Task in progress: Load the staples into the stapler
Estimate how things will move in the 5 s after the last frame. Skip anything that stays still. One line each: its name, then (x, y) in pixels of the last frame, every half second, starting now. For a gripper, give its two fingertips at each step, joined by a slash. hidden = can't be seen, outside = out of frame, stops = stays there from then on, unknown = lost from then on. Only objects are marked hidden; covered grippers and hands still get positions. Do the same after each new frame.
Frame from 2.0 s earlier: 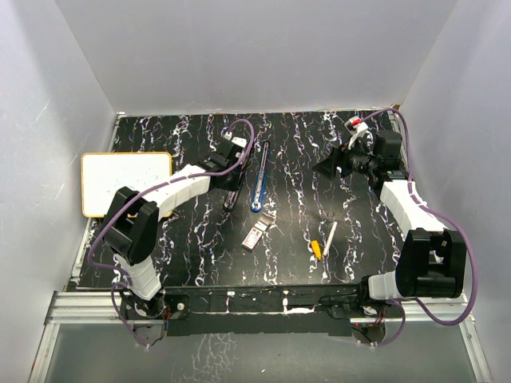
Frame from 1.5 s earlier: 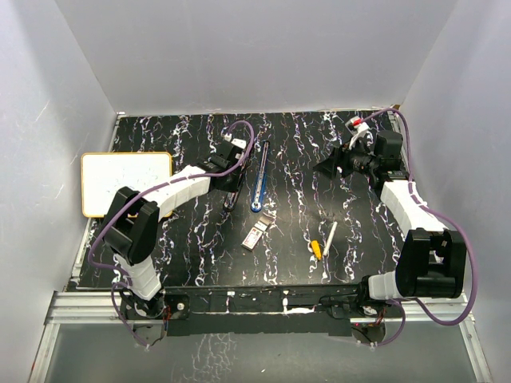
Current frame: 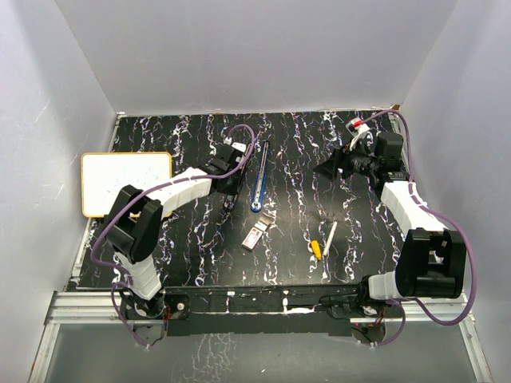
robot's left gripper: (230, 190)/(233, 190) (231, 190)/(234, 191) (231, 192)/(234, 192) (228, 192)/(236, 194) (226, 189)/(239, 193) (196, 159)/(218, 164) (186, 157)/(209, 161) stops
robot's right gripper: (314, 168)/(325, 161) (315, 167)/(326, 161) (315, 167)/(326, 161) (315, 167)/(326, 161) (314, 168)/(325, 161) (269, 212)/(274, 201) (259, 222)/(262, 215) (261, 223)/(263, 219) (261, 224)/(263, 222) stops

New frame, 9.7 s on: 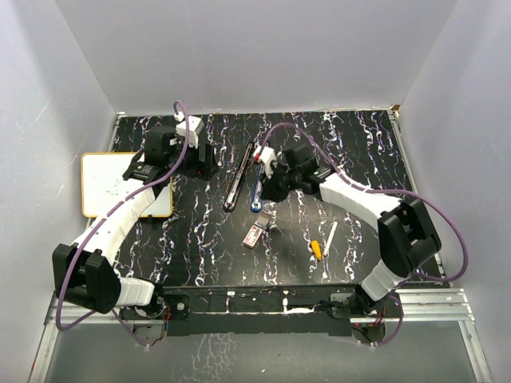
silver staple strip: hidden (258, 160) (252, 155) (249, 153) stops
robot's left gripper: (198, 161)/(219, 168) (232, 135)/(245, 144) (243, 135)/(246, 141) (244, 138)/(245, 142) (247, 139)/(247, 142) (247, 140)/(248, 143) stops
robot's right gripper: (261, 197)/(263, 194) (259, 159)/(260, 156) (251, 155)/(252, 153) (250, 151)/(250, 149) (247, 152)/(247, 151) (246, 152)/(246, 150) (246, 151)/(246, 150) (246, 151)/(246, 149) (246, 151)/(246, 149) (246, 153)/(247, 151) (248, 155)/(248, 154)

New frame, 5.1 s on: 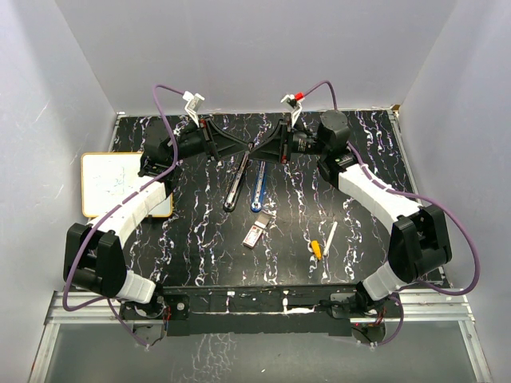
robot's left gripper: (248, 143)/(249, 145) (248, 144)/(249, 146) (248, 145)/(249, 146) (248, 147)/(249, 147) (242, 148)/(243, 149) (238, 166)/(241, 167) (232, 171)/(235, 172) (233, 176)/(236, 177) stops
robot's right gripper: (248, 155)/(248, 153) (248, 154)/(249, 152) (248, 153)/(249, 152) (249, 156)/(251, 152) (270, 146)/(274, 140) (302, 147)/(311, 141) (311, 156)/(320, 150) (313, 160)/(323, 154) stops

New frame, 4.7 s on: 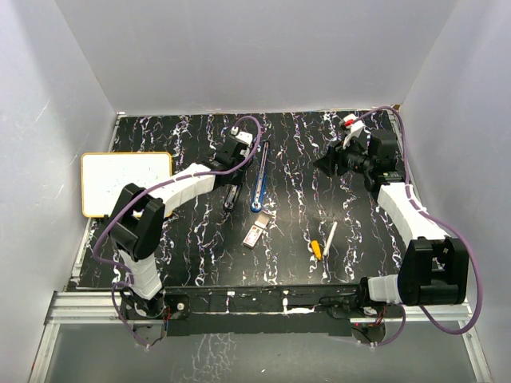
robot's right gripper: (314, 162)/(323, 157) (314, 162)/(323, 156) (317, 160)/(330, 153) (316, 160)/(334, 152) stops

